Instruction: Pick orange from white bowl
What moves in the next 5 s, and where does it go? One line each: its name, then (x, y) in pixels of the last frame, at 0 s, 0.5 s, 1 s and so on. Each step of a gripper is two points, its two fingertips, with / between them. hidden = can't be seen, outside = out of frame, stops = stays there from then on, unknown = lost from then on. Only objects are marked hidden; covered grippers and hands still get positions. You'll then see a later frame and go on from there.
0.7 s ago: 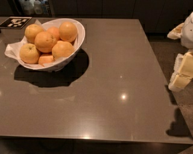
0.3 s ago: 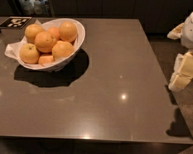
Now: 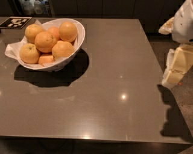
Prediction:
robot gripper: (166, 85)/(160, 31) (143, 73)/(133, 23) (132, 67)/(122, 17) (120, 61)/(110, 11) (93, 48)/(85, 1) (86, 46)/(79, 0) (74, 41)/(69, 0) (59, 36)/(55, 0) (50, 37)/(47, 0) (44, 40)/(41, 3) (42, 44)/(40, 10)

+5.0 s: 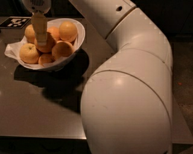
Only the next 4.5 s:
orange: (45, 42) (45, 42) (45, 42) (45, 42) (45, 42) (45, 42) (45, 42) (44, 39) (44, 36) (44, 37)
robot gripper: (42, 44)/(40, 10) (44, 47)/(42, 14) (46, 49)/(43, 18) (47, 52)/(44, 21) (48, 54)/(46, 24) (47, 52)/(44, 30) (46, 51)/(44, 34) (45, 49)/(44, 32) (47, 48)/(45, 28) (48, 53)/(46, 29)

